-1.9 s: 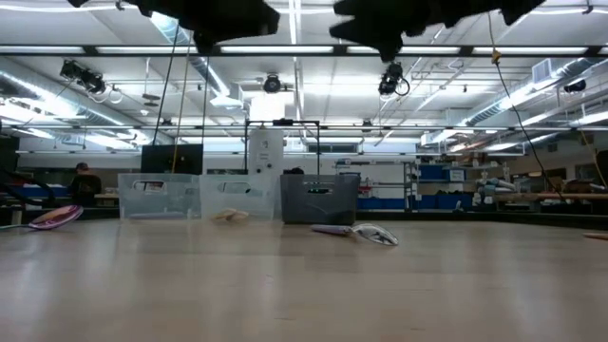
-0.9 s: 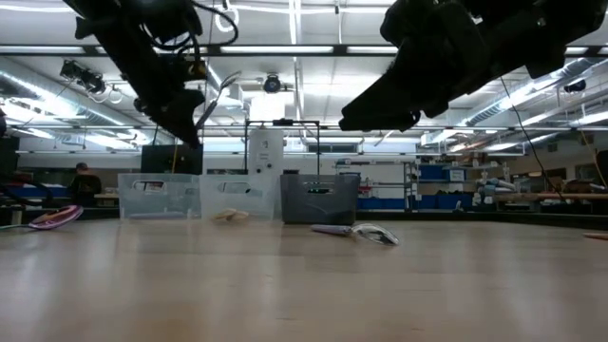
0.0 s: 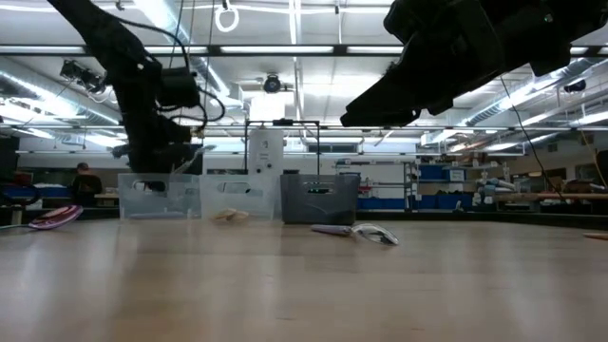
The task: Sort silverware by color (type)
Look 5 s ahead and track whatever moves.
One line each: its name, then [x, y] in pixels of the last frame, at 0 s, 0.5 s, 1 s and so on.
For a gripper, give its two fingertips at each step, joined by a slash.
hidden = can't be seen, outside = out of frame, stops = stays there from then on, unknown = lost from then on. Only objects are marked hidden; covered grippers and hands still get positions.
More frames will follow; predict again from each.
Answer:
purple-handled metal utensil: [190, 162] [182, 175] [177, 175] [166, 199] [160, 213] stops
robot's left gripper: [159, 193]/[164, 194] [150, 201]/[155, 202] [145, 194]/[150, 195] [137, 211]/[141, 212] [143, 206]/[150, 207] [178, 154]/[185, 153] [189, 131]/[194, 127] [162, 143]/[166, 136] [162, 147]/[165, 140] [158, 145]/[159, 138] [157, 146]/[158, 139]
robot's right gripper: [347, 112]/[341, 123] [346, 110]/[340, 122] [344, 108]/[339, 120] [342, 102]/[337, 114] [343, 103]/[337, 115] [343, 105]/[338, 117] [346, 112]/[343, 127] [352, 136]/[351, 143] [338, 186]/[345, 185] [344, 229]/[357, 220] [377, 247]/[383, 240]

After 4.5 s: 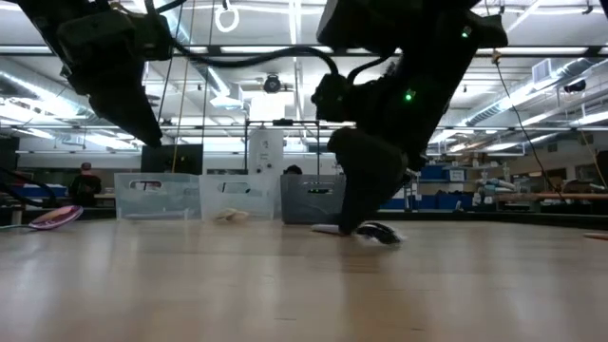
purple-handled silver spoon: [357, 232] [361, 230] [365, 227] [370, 225] [361, 210] [353, 196] [341, 163] [328, 131] [317, 105] [306, 81] [304, 83]
robot's left gripper: [158, 145]/[159, 138] [157, 146]/[158, 139] [155, 147]/[155, 139] [156, 146]/[155, 139] [204, 161]/[196, 161] [220, 160]/[211, 159] [235, 144]/[225, 139] [219, 122]/[209, 113] [215, 111]/[208, 101] [239, 83]/[233, 70] [256, 77]/[250, 60]
robot's right gripper: [344, 229]/[357, 220] [377, 247]/[383, 240] [389, 248]/[389, 247] [383, 230]/[383, 229] [378, 226]/[378, 226] [368, 198]/[368, 197] [341, 177]/[341, 177] [340, 134]/[340, 134] [317, 89]/[317, 89] [320, 86]/[319, 87] [319, 91]/[319, 92]

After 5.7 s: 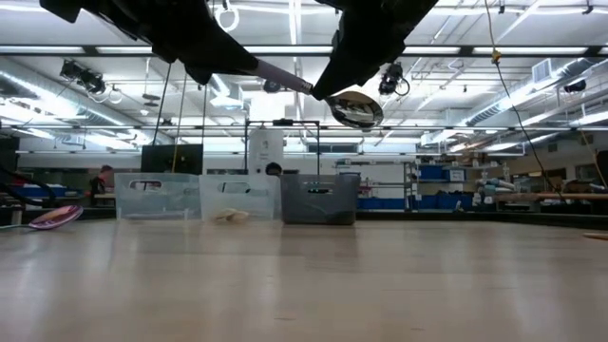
purple-handled silver spoon: [302, 86] [294, 104] [287, 119] [283, 130] [276, 144] [252, 114] [213, 116] [173, 159] [170, 172] [168, 194] [165, 202]
robot's left gripper: [257, 71]/[256, 68] [256, 76]/[255, 73] [242, 94]/[241, 93] [242, 107]/[242, 106] [235, 131]/[236, 130] [222, 95]/[224, 94] [189, 100]/[191, 101] [155, 143]/[158, 144] [171, 161]/[174, 162] [163, 181]/[166, 181] [161, 184]/[166, 184]
robot's right gripper: [317, 93]/[317, 94] [315, 89]/[313, 95] [337, 72]/[337, 78] [342, 105]/[342, 109] [355, 103]/[359, 106] [360, 105]/[363, 108] [363, 122]/[366, 126] [366, 124]/[367, 128] [368, 117]/[367, 123] [370, 112]/[368, 120] [369, 111]/[368, 119]

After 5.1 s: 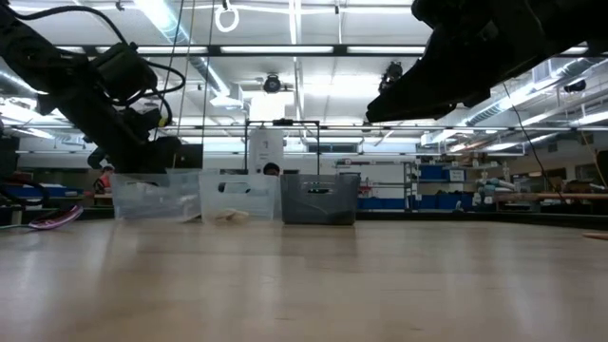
robot's left gripper: [161, 184]/[167, 184] [180, 157]/[191, 158] [215, 111]/[217, 109] [186, 106]/[180, 90] [168, 126]/[166, 114] [151, 142]/[157, 134] [70, 182]/[83, 182] outside/[16, 202] outside/[10, 213] outside/[9, 230] outside/[7, 238]
robot's right gripper: [369, 111]/[368, 119] [370, 111]/[368, 119] [381, 118]/[375, 127] [380, 118]/[375, 128] [378, 126]/[373, 133] [383, 140]/[377, 145] [386, 141]/[379, 146] [386, 141]/[379, 146] [387, 140]/[379, 145] [388, 138]/[380, 143] [389, 132]/[380, 138]

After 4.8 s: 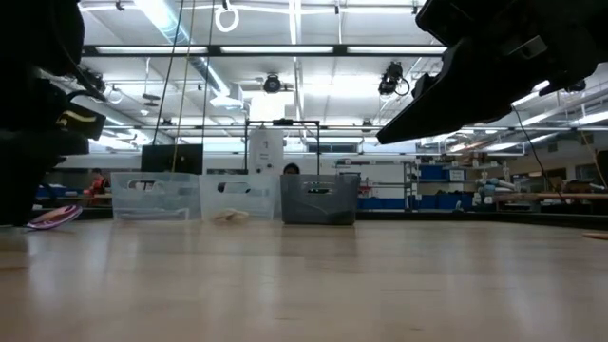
iridescent rainbow spoon: [26, 223] [32, 225] [63, 211] [92, 198] [117, 187] [146, 171] [179, 144] [215, 111] [241, 100] [265, 103] [277, 104]
robot's left gripper: [4, 220]/[15, 224] [4, 234]/[9, 236] [39, 226]/[39, 226] [102, 200]/[103, 200] [132, 186]/[132, 186] [155, 170]/[154, 171] [180, 147]/[178, 149] [218, 116]/[216, 118] [240, 100]/[239, 102] [260, 99]/[259, 102] [287, 53]/[287, 56]
robot's right gripper: [387, 134]/[379, 140] [387, 129]/[379, 136] [387, 128]/[378, 135] [377, 129]/[371, 135] [347, 104]/[346, 117] [325, 115]/[330, 131] [320, 107]/[325, 127] [315, 110]/[320, 132] [299, 80]/[302, 101] [284, 78]/[289, 96] [293, 58]/[294, 80]

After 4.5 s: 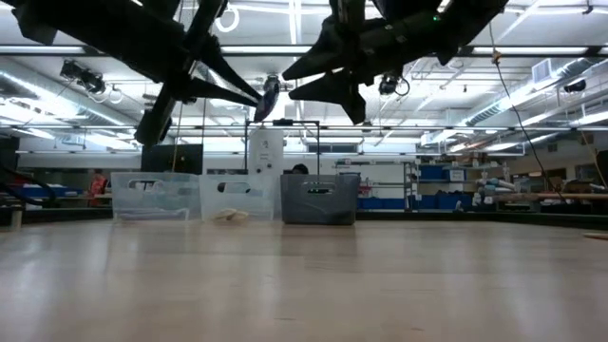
iridescent rainbow spoon: [265, 103] [277, 104] [288, 106] [299, 119] [312, 143] [321, 162] [321, 173] [320, 186] hidden hidden hidden
robot's left gripper: [260, 99]/[259, 102] [287, 53]/[287, 56] [300, 95]/[299, 97] [299, 118]/[298, 120] [318, 139]/[317, 141] [325, 162]/[324, 163] [323, 170]/[322, 171] [319, 185]/[318, 186] [327, 181]/[320, 187] [331, 145]/[325, 151] [330, 104]/[328, 104]
robot's right gripper: [284, 78]/[289, 96] [293, 58]/[294, 80] [337, 53]/[341, 69] [358, 65]/[361, 76] [370, 71]/[373, 84] [372, 74]/[376, 86] [371, 72]/[375, 84] [372, 69]/[375, 82] [374, 73]/[377, 85] [377, 80]/[380, 91] [398, 115]/[404, 122]

